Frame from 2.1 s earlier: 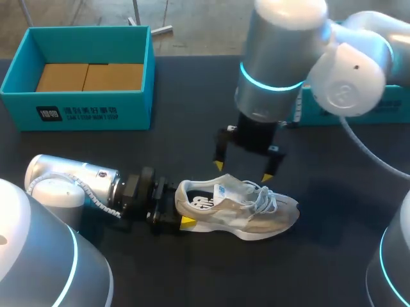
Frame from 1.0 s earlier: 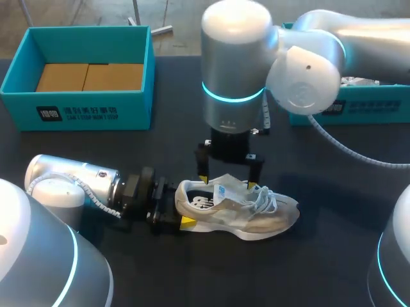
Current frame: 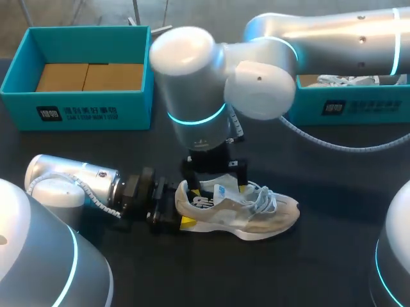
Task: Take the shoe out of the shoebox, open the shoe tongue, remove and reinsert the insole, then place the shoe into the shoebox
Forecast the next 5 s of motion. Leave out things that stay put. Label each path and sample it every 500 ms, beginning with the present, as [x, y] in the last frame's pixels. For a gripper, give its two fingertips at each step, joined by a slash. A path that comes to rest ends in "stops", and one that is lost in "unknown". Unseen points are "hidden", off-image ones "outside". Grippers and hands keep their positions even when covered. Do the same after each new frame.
robot's right gripper: [203, 193]/[239, 190] [212, 196]/[247, 189] [216, 198]/[250, 191] [223, 194]/[258, 188] [233, 192]/[263, 189] [242, 191]/[257, 191] [246, 190]/[247, 190] [257, 191]/[258, 191] [281, 195]/[282, 195] [291, 200]/[295, 202] [261, 193]/[288, 207]

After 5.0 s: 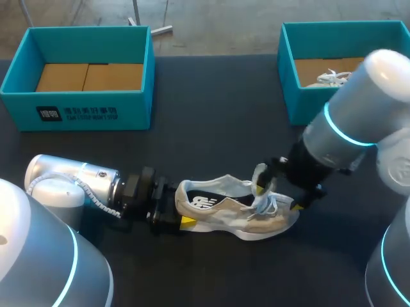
robot's right gripper: [261, 193]/[288, 207] [234, 173]/[271, 185] [227, 167]/[268, 166] [211, 168]/[250, 158] [203, 175]/[227, 161] [211, 172]/[212, 172] [212, 176]/[212, 176] [200, 181]/[200, 181] [203, 182]/[203, 182] [207, 191]/[207, 191] [216, 193]/[216, 193]

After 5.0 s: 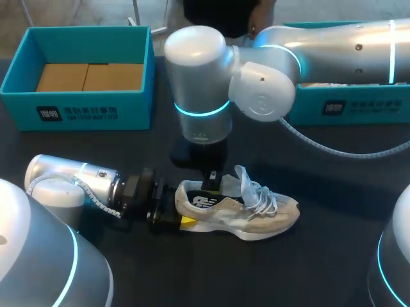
robot's right gripper: [216, 193]/[216, 193] [227, 197]/[227, 197] [232, 200]/[233, 197] [234, 205]/[236, 196] [233, 212]/[235, 203] [233, 215]/[233, 214] [226, 214]/[226, 213] [226, 209]/[227, 208] [231, 207]/[231, 206] [233, 205]/[234, 204] [232, 206]/[236, 194]

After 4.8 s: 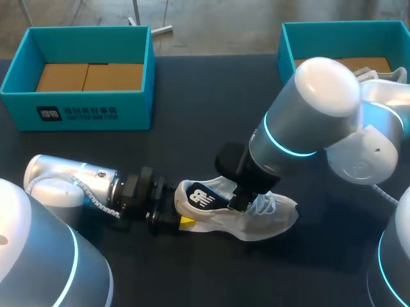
robot's right gripper: [232, 208]/[236, 196] [228, 204]/[233, 192] [217, 201]/[223, 189] [211, 197]/[217, 188] [212, 196]/[217, 188] [211, 195]/[217, 188] [212, 192]/[217, 187] [213, 190]/[213, 190] [213, 181]/[215, 180] [209, 190]/[216, 185] [209, 196]/[217, 191]

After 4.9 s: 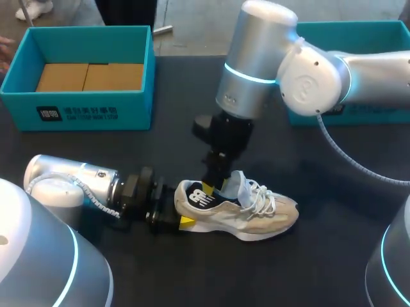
black insole with white logo: [232, 207] [232, 207] [232, 207] [232, 206] [231, 205] [228, 203] [225, 203] [222, 202] stops
robot's right gripper: [208, 195]/[216, 190] [211, 197]/[218, 194] [212, 196]/[212, 196] [214, 196]/[214, 196] [213, 195]/[213, 194] [215, 195]/[215, 194] [213, 194]/[213, 194] [204, 195]/[203, 190] [208, 197]/[209, 191] [210, 198]/[211, 191] [209, 203]/[210, 198]

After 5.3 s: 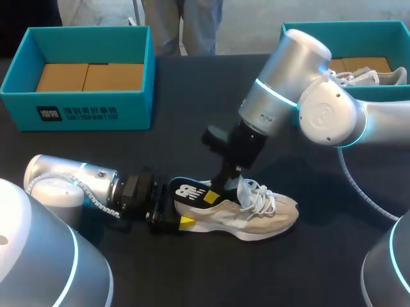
black insole with white logo: [220, 200] [213, 193] [209, 177] [209, 172] [205, 130] [231, 116] [249, 99] [269, 90] [281, 86] [296, 75] [316, 75]
robot's right gripper: [208, 202]/[208, 199] [200, 191]/[200, 190] [200, 172]/[200, 171] [200, 167]/[200, 166] [198, 126]/[198, 125] [223, 110]/[223, 109] [230, 87]/[230, 86] [264, 80]/[264, 79] [268, 83]/[268, 82] [298, 57]/[298, 56] [320, 61]/[320, 60]

